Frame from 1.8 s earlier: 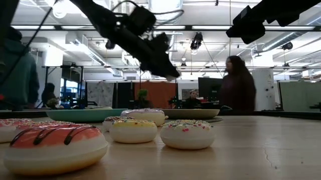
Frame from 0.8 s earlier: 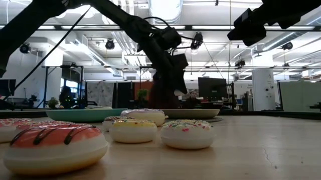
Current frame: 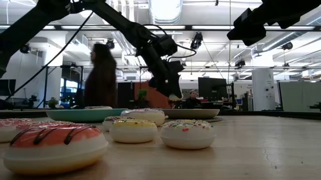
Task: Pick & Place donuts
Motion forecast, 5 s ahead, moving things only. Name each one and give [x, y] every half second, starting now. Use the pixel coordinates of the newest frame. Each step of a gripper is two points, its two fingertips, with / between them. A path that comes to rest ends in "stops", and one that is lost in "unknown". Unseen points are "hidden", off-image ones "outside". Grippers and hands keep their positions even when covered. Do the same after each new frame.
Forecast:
robot's left gripper: [172, 97]/[177, 96] [170, 102]/[176, 100] [170, 102]/[176, 101] [166, 102]/[172, 100] [160, 64]/[163, 59] [130, 40]/[130, 31] [109, 42]/[105, 31] [98, 49]/[93, 39] [88, 58]/[81, 47] [88, 75]/[77, 65] [73, 81]/[52, 65]
robot's right gripper: [247, 24]/[229, 38] [247, 24]/[229, 38] [247, 24]/[229, 38] [247, 24]/[229, 39] [247, 24]/[230, 39] [246, 22]/[229, 37] [238, 11]/[221, 28] [222, 33]/[204, 41] [209, 36]/[195, 43] [222, 47]/[206, 56] [227, 67]/[207, 74]

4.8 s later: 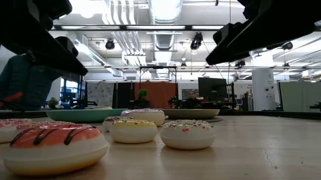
small white donut with rainbow sprinkles: [188, 134] [188, 134] [188, 134] [188, 134] [192, 136] [192, 136] [192, 136] [192, 136] [189, 132] [193, 86] [187, 66]
robot's left gripper: [84, 72]/[68, 58] [56, 85]/[23, 68] [56, 83]/[26, 67] [56, 83]/[28, 67] [58, 84]/[32, 70] stops
robot's right gripper: [228, 54]/[208, 63] [225, 66]/[206, 74] [220, 57]/[191, 74] [202, 113]/[166, 116] [200, 125]/[168, 123] [206, 138]/[174, 131] [209, 142]/[177, 135] [201, 141]/[180, 135] [198, 138]/[180, 133] [200, 88]/[186, 91] [188, 68]/[184, 70]

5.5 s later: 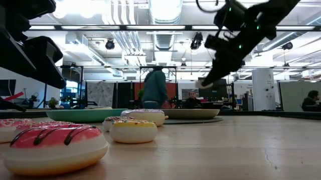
small white donut with rainbow sprinkles: [204, 84] [204, 101] [203, 105] hidden hidden hidden hidden hidden hidden hidden hidden
robot's left gripper: [62, 84]/[38, 75] [66, 84]/[44, 74] [66, 84]/[45, 74] [67, 84]/[47, 74] [68, 83]/[48, 73] [70, 82]/[51, 73] [74, 80]/[58, 71] [77, 80]/[64, 71] [88, 73]/[76, 62] [93, 69]/[83, 57] [94, 69]/[85, 57]
robot's right gripper: [202, 86]/[203, 86] [202, 102]/[204, 102] [201, 110]/[204, 109] [206, 110]/[210, 108] [200, 82]/[203, 83] [230, 59]/[222, 69] [291, 57]/[267, 72] outside outside outside outside

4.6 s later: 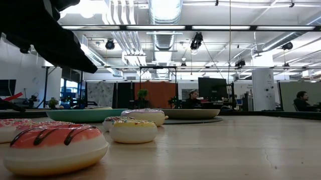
robot's right gripper: outside outside outside outside outside outside outside outside/[311, 112] outside/[309, 124] outside/[309, 125] outside/[319, 127]

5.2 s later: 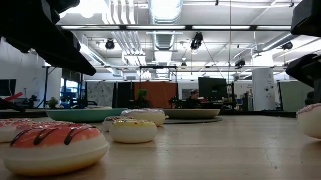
large pink sprinkled donut: [318, 121] [303, 108] [289, 94] [233, 71] [166, 47] [137, 60] [118, 83] [105, 100] [103, 109] stops
robot's left gripper: [92, 72]/[82, 61] [92, 72]/[82, 61] [92, 72]/[81, 62] [74, 58]/[59, 48] [52, 30]/[32, 14] [51, 32]/[32, 17] [47, 39]/[30, 27] [48, 41]/[32, 29] [48, 40]/[33, 28] [55, 42]/[43, 33] [87, 54]/[79, 49]
robot's right gripper: outside outside/[319, 121] [285, 99]/[276, 100] [207, 65]/[204, 66] [158, 41]/[158, 43] [127, 59]/[128, 60] [108, 90]/[110, 90] [109, 95]/[112, 95] [106, 90]/[112, 91] [124, 66]/[126, 70] [174, 37]/[170, 45]

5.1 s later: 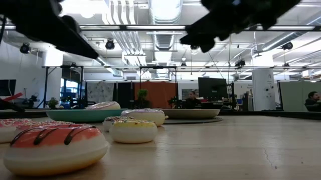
large lavender iced donut: [143, 118] [143, 118] [143, 118] [143, 118] [143, 118] [143, 118] [143, 118] [143, 116] [138, 104] [112, 85] [80, 88]
robot's left gripper: [96, 56]/[89, 51] [128, 73]/[124, 67] [145, 93]/[146, 92] [145, 110]/[149, 110] [144, 113]/[147, 112] [145, 118]/[149, 119] [145, 118]/[149, 119] [145, 118]/[147, 119] [147, 99]/[149, 99] [114, 82]/[115, 83] [82, 80]/[83, 81]
robot's right gripper: [185, 33]/[180, 42] [221, 32]/[212, 43] [226, 38]/[217, 48] [230, 46]/[220, 55] stops

